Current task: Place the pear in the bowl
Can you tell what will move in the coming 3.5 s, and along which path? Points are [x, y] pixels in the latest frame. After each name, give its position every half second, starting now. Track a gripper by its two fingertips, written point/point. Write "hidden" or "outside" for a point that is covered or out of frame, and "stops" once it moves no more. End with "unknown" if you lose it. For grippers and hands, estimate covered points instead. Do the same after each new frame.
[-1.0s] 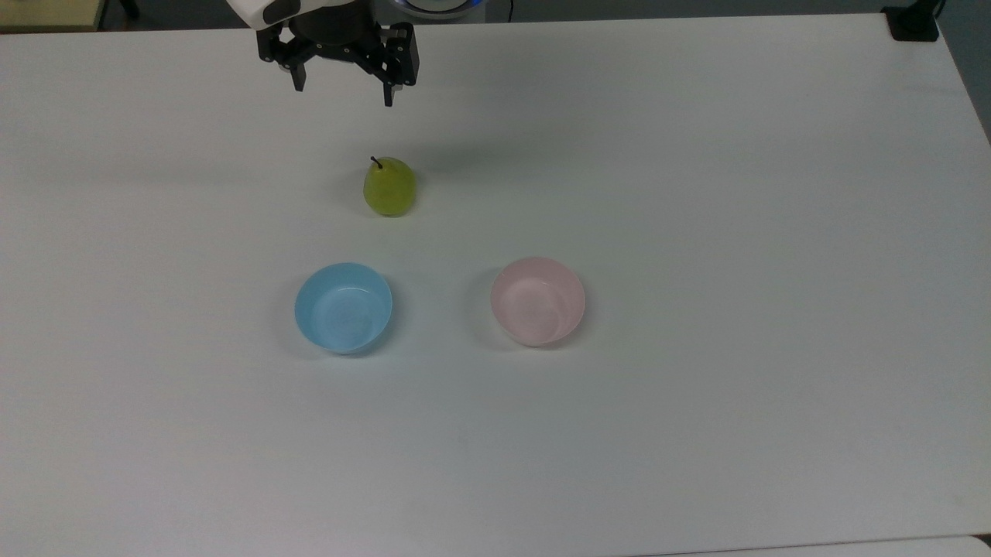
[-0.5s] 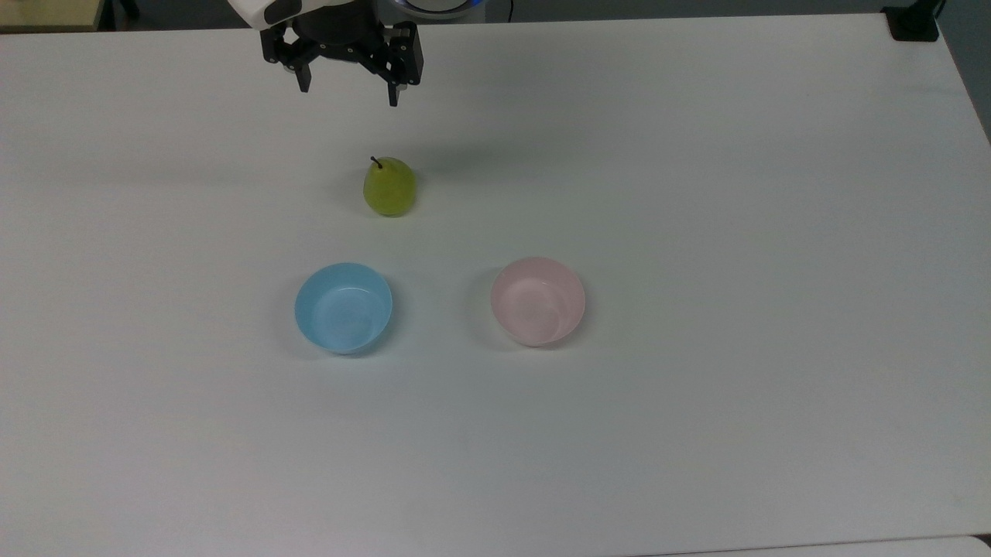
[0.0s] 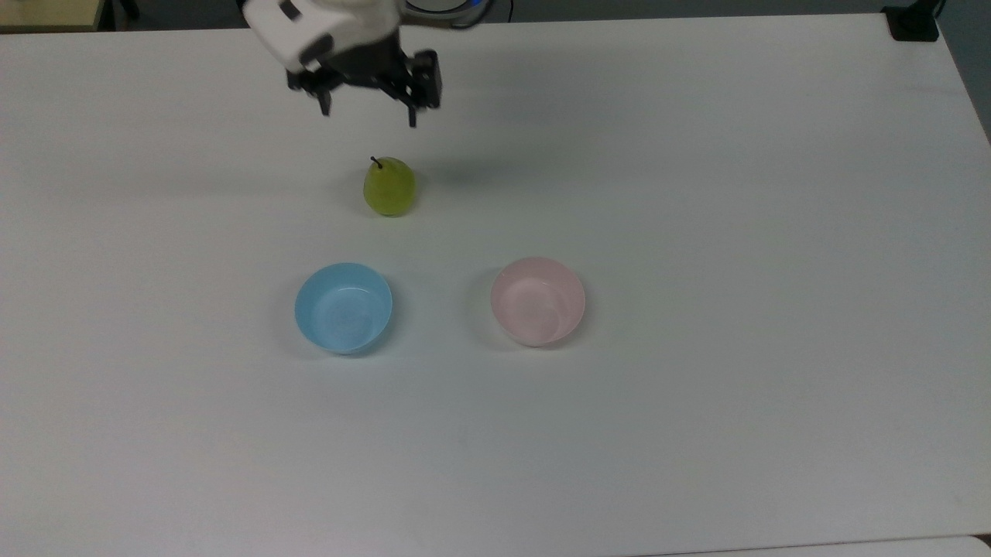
green pear: [390, 187] [390, 187] [390, 187] [390, 187] [417, 199] [481, 228] [531, 286] [537, 310]
gripper: [333, 110]/[410, 120] [374, 172]/[443, 171] [353, 177]/[417, 170] [362, 191]/[411, 185] [375, 195]/[427, 189] [447, 226]/[503, 216] [517, 300]/[571, 294] [510, 302]/[579, 295]

